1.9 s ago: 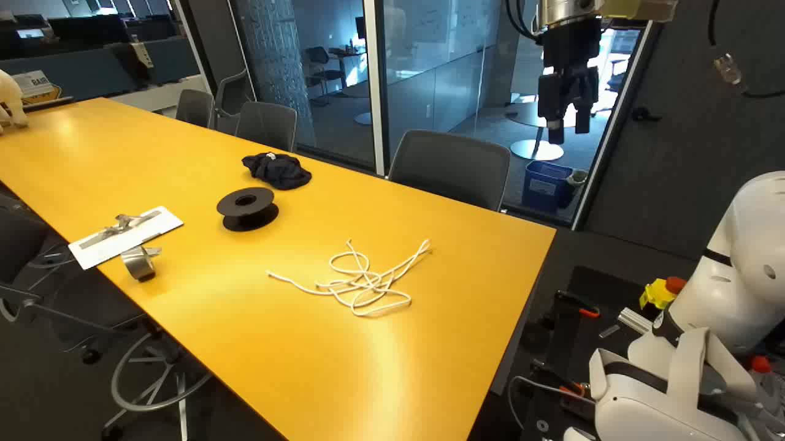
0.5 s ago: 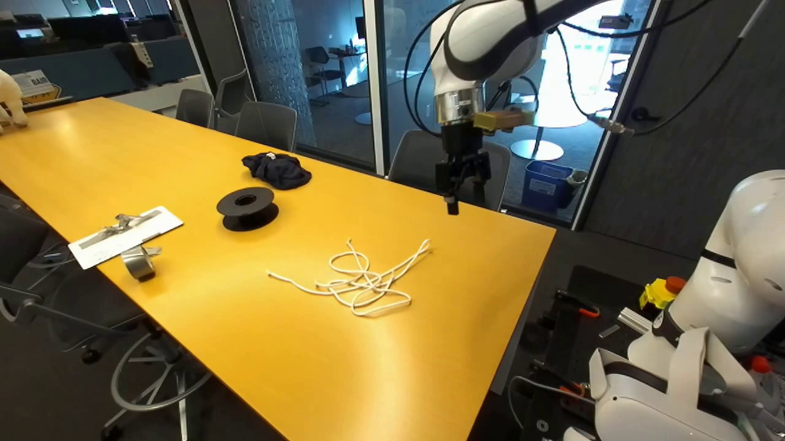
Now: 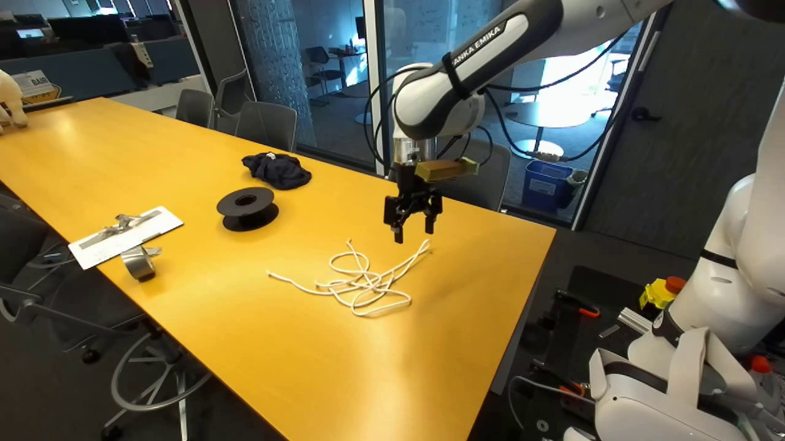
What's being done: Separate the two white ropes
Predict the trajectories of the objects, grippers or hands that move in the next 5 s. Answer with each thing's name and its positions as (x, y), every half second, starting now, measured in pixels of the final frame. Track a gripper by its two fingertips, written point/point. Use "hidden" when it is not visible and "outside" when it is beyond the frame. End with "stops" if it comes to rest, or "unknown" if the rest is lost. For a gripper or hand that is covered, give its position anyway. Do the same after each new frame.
white rope: (364, 281) (364, 281) (364, 281) (364, 281) (364, 281) (364, 281) (365, 280) (366, 279) (369, 276) (373, 273) (376, 262)
gripper: (430, 233)/(402, 242) (405, 253)/(379, 267) (398, 256)/(376, 274) (387, 255)/(366, 271) (389, 258)/(368, 274) (390, 260)/(370, 276) (391, 261)/(371, 277) (392, 263)/(374, 277) (386, 268)/(379, 273) (386, 270)/(385, 270) (387, 237)/(386, 238)

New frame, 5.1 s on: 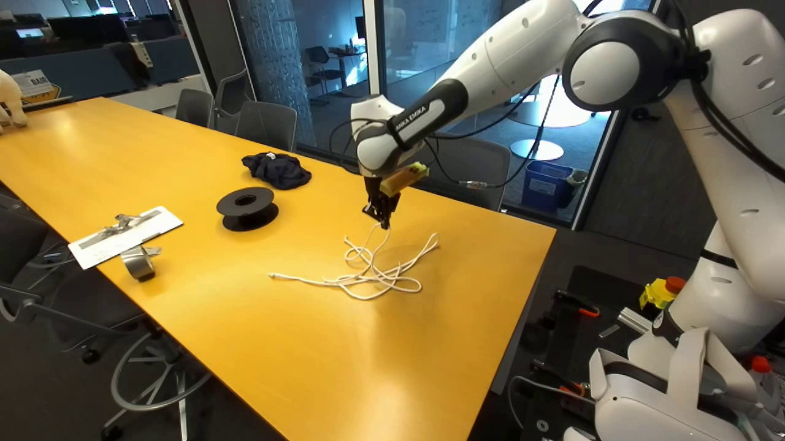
white rope: (377, 260) (385, 227) (385, 176) (407, 146) (432, 117) (472, 100) (492, 106) (501, 131) (477, 147) (447, 162) (430, 179)
gripper: (387, 229)/(386, 230) (390, 163)/(389, 163) (394, 79)/(393, 79) (408, 23)/(406, 24) outside outside outside (519, 21)/(518, 22) (484, 46)/(482, 47) (445, 68)/(444, 69) (422, 90)/(421, 91)

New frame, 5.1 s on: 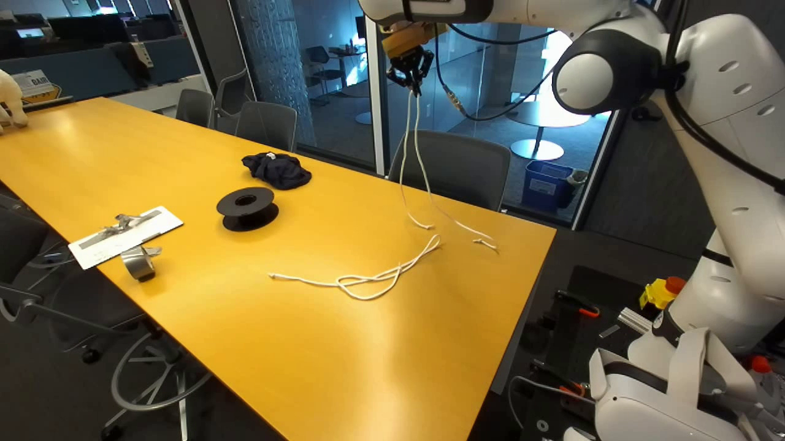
white rope: (428, 181) (411, 204) (407, 221) (404, 229) (399, 234) (393, 236) (387, 239) (381, 242) (375, 244) stops
gripper: (419, 94)/(418, 95) (397, 135)/(396, 136) (387, 166)/(386, 166) (383, 183)/(382, 184) (363, 201)/(362, 201) (333, 210)/(332, 210) (325, 222)/(324, 222) (329, 227)/(318, 226) (341, 226)/(314, 224) (366, 220)/(336, 223) (379, 221)/(349, 228)

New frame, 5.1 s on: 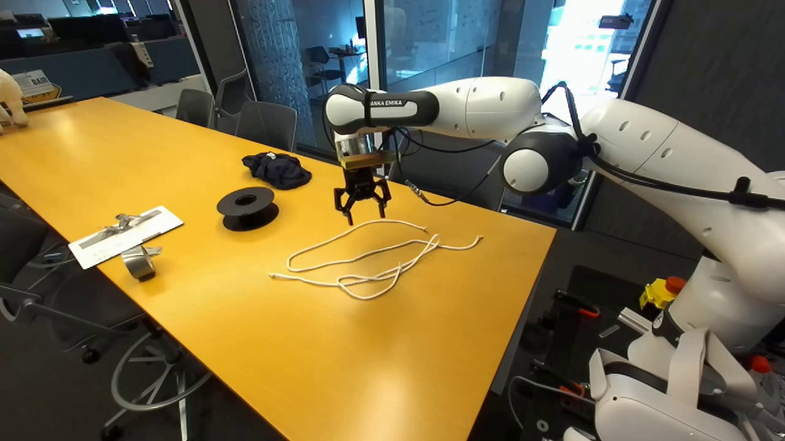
gripper: (383, 218)/(354, 225) (404, 205)/(376, 212) (412, 223)/(385, 230) (399, 235)/(371, 240) (399, 234)/(371, 241) (405, 245)/(376, 252) (415, 260)/(384, 266) (444, 257)/(412, 259) (441, 248)/(410, 249) (427, 265)/(396, 267) (423, 268)/(392, 270)

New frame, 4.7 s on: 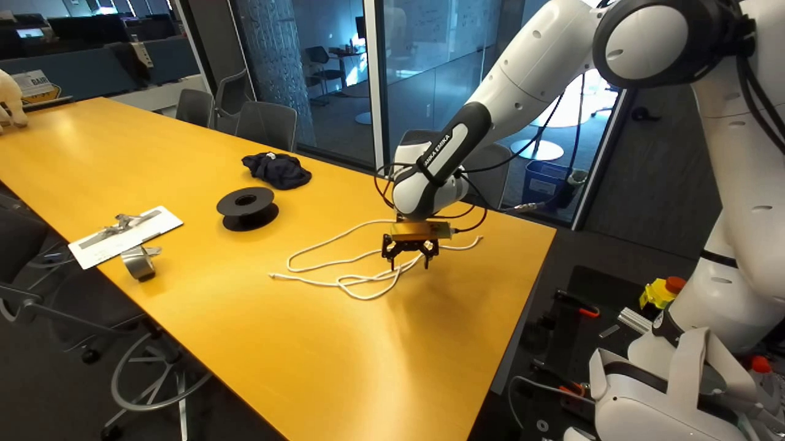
white rope: (372, 274) (372, 274) (372, 274) (372, 274) (374, 275) (380, 279) (388, 285) (394, 288) stops
gripper: (425, 268)/(394, 270) (422, 268)/(392, 270) (419, 269)/(394, 271) (411, 272)/(402, 273) (410, 274)/(407, 274) (424, 282)/(421, 282) (455, 297)/(451, 298) (470, 299)/(466, 300) (471, 298)/(467, 299) (477, 291)/(464, 296) (480, 265)/(449, 270)

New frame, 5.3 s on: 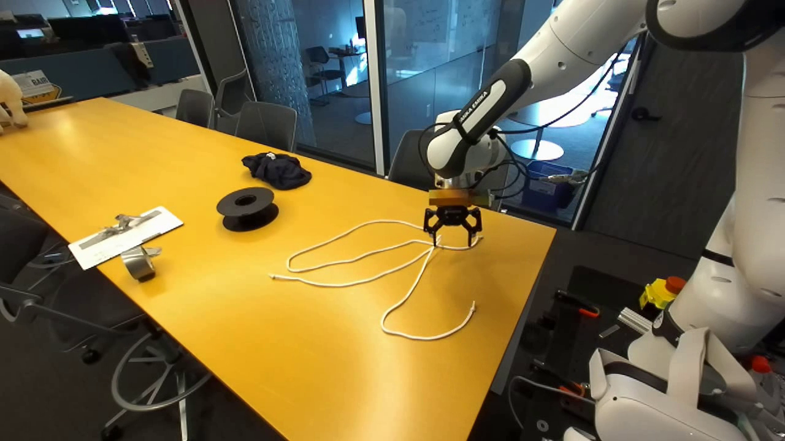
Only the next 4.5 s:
gripper: (469, 246)/(437, 247) (463, 238)/(435, 233) (465, 245)/(439, 240) (467, 248)/(441, 244) (462, 244)/(436, 240) (475, 252)/(448, 251) (489, 262)/(460, 267) (492, 261)/(463, 269) (488, 233)/(456, 243) (509, 207)/(476, 222)

